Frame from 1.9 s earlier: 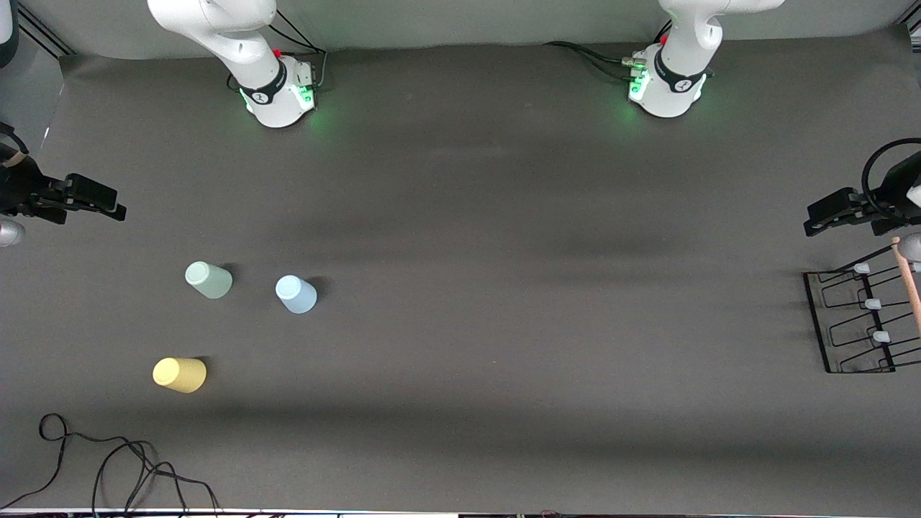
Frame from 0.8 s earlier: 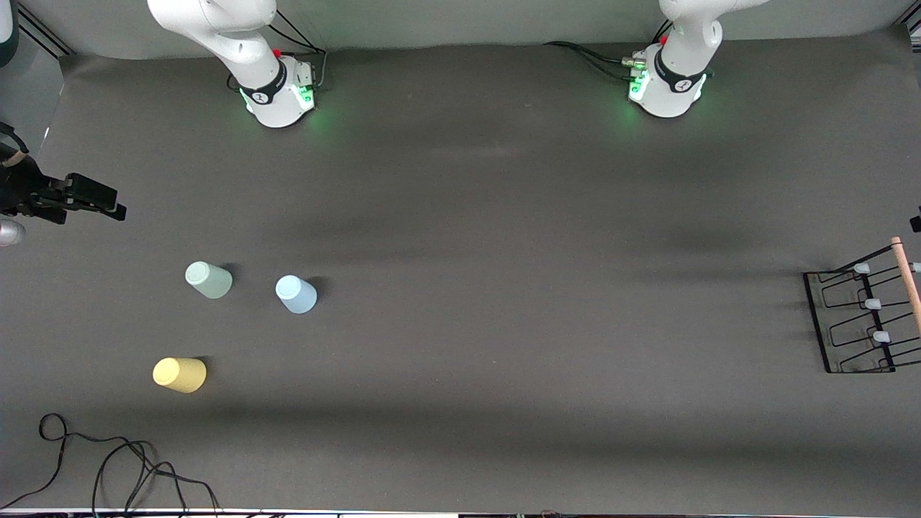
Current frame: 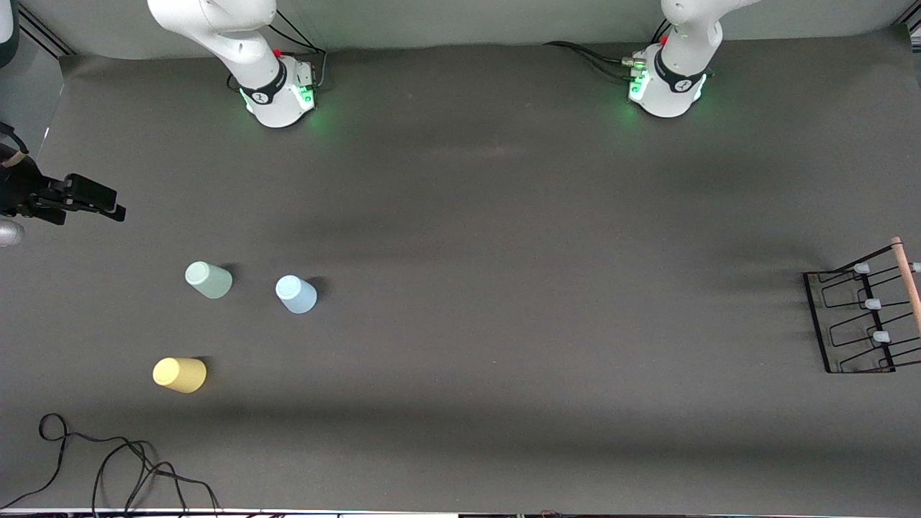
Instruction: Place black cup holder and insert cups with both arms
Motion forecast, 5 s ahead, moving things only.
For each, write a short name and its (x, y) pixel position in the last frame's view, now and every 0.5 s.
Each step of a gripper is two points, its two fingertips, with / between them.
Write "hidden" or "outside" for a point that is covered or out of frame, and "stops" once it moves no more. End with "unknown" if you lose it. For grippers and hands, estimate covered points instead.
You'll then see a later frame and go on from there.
black wire cup holder with wooden handle: (873, 308) (873, 308) (873, 308) (873, 308) (873, 308) (873, 308) (875, 309) (877, 310) (871, 314) (834, 311) (771, 303)
robot's left gripper: outside outside outside outside (910, 298)/outside (910, 300)/outside (905, 301)/outside (910, 304)/(918, 304) (907, 311)/(916, 312) (865, 306)/(873, 306) (813, 294)/(822, 294)

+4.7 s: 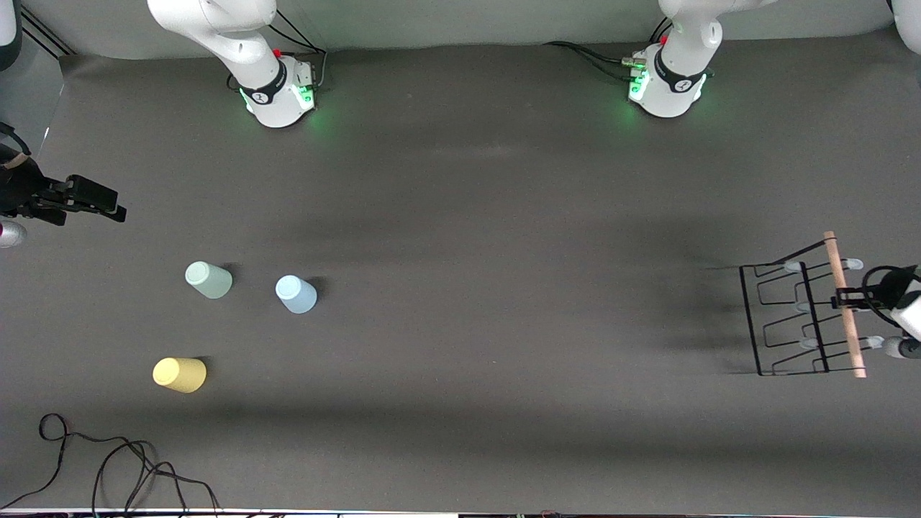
black wire cup holder with wooden handle: (806, 308) (738, 298) (669, 289) (592, 296) (538, 294) (506, 281) (479, 274) (471, 270) (467, 268) stops
robot's left gripper: (838, 303)/(847, 303) (778, 286)/(786, 287) (682, 273)/(690, 274) (596, 282)/(604, 282) (538, 281)/(546, 281) (498, 259)/(506, 259) (469, 254)/(476, 253) (461, 249)/(468, 249) (458, 249)/(465, 249) (454, 251)/(463, 251) (441, 251)/(472, 251)

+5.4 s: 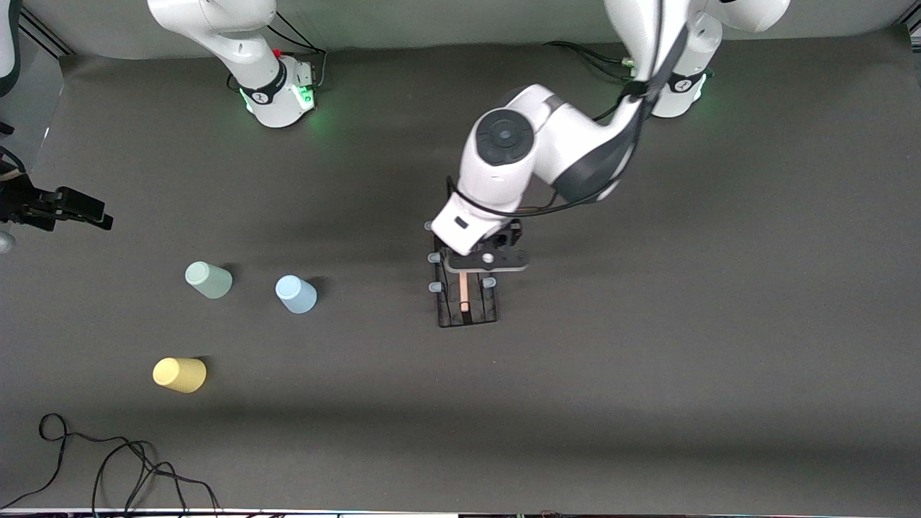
pale green cup: (209, 279) (209, 279) (209, 279) (209, 279) (209, 279) (209, 279) (206, 281) (200, 285) (197, 287) (205, 281) (314, 254)
robot's left gripper: (454, 251)/(490, 249) (554, 254)/(595, 253) (665, 275)/(708, 274) (727, 258)/(782, 256) (791, 243)/(852, 239) (819, 225)/(883, 222) (814, 222)/(878, 223) (796, 225)/(860, 228) (792, 227)/(856, 230) (799, 228)/(863, 231) (800, 228)/(864, 231)
robot's right gripper: (56, 226)/(109, 225) (65, 228)/(113, 227) (113, 240)/(155, 240) (145, 266)/(185, 265) (164, 274)/(203, 272) (176, 275)/(213, 274) (183, 274)/(218, 273) (189, 275)/(214, 274) (168, 285)/(196, 283) (175, 275)/(208, 273) (299, 241)/(332, 243)

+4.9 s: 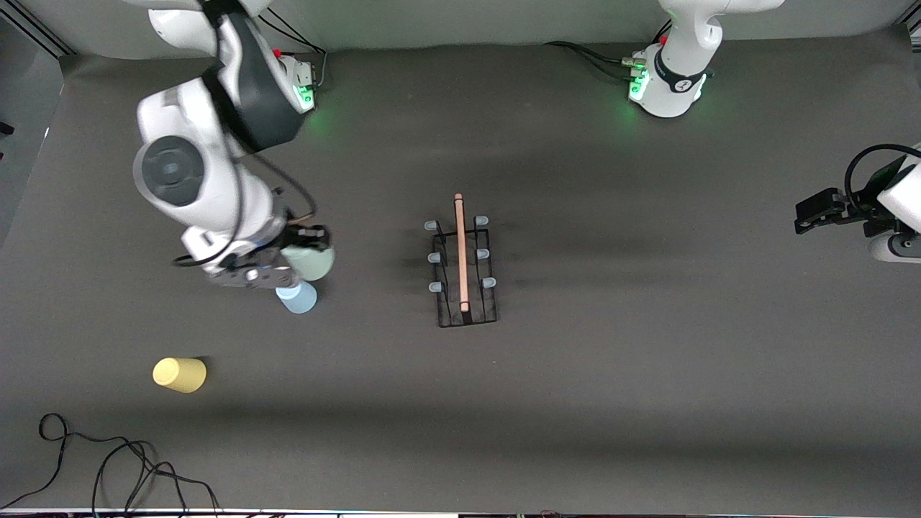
pale green cup: (307, 258) (385, 227) (415, 222) (429, 231) (435, 231) stops
robot's right gripper: (289, 244)/(322, 246) (367, 212)/(399, 216) (396, 205)/(426, 211) (414, 219)/(444, 226) (417, 215)/(446, 221) (418, 211)/(446, 218) (418, 220)/(446, 227) (419, 223)/(447, 231) (413, 219)/(453, 230) (369, 222)/(414, 234) (252, 277)/(299, 285)

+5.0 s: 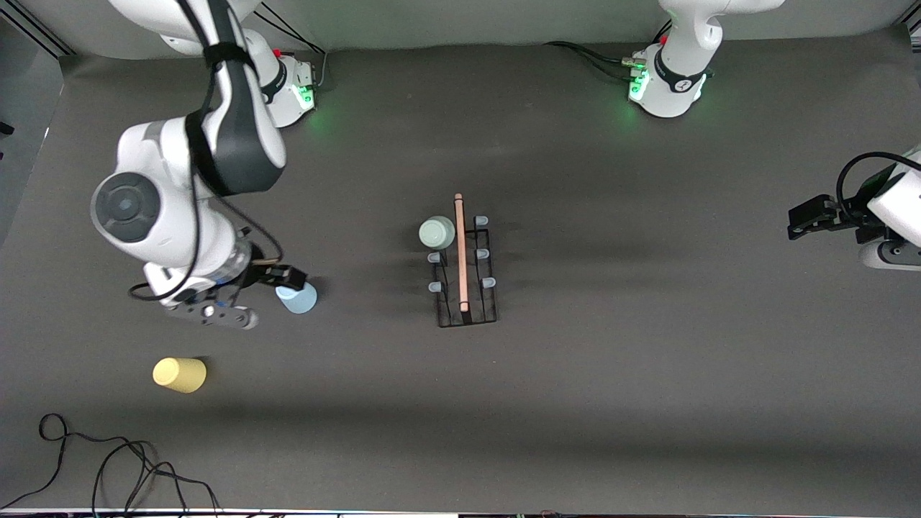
yellow cup: (180, 374) (180, 374) (180, 374) (180, 374) (180, 374) (180, 374) (181, 374) (181, 375) (188, 365) (269, 338) (366, 303)
robot's right gripper: (249, 279)/(296, 286) (174, 310)/(220, 314) (126, 324)/(172, 323) (120, 357)/(163, 351) (136, 378)/(177, 370) (153, 374)/(192, 366) (155, 375)/(191, 368) (158, 378)/(185, 372) (158, 372)/(188, 366) (237, 337)/(268, 336) (351, 292)/(382, 299)

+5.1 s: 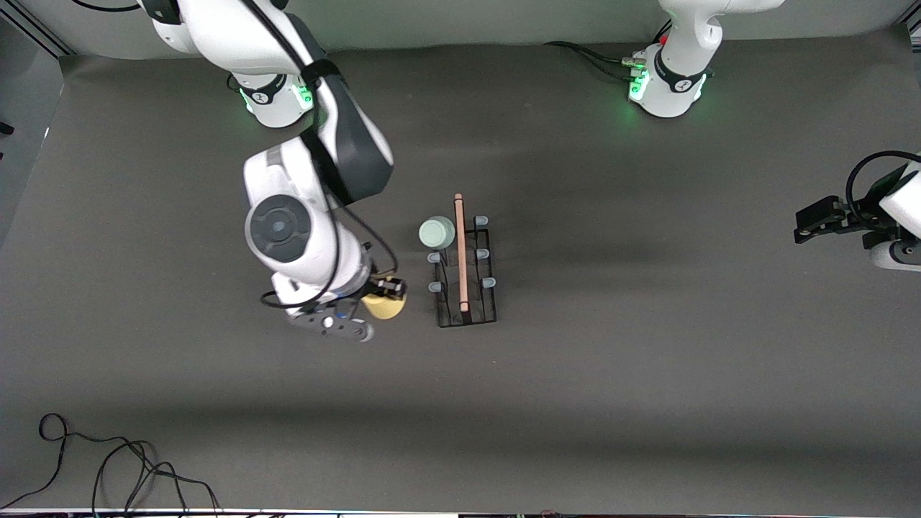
yellow cup: (383, 296) (433, 294) stops
robot's right gripper: (364, 287)/(395, 294) (416, 281)/(445, 290) (420, 283)/(449, 293) (418, 285)/(447, 294) (419, 290)/(446, 300) (412, 289)/(453, 303) (398, 280)/(441, 296) (303, 243)/(353, 255) (157, 236)/(210, 238) (68, 223)/(124, 220) (53, 222)/(108, 220)

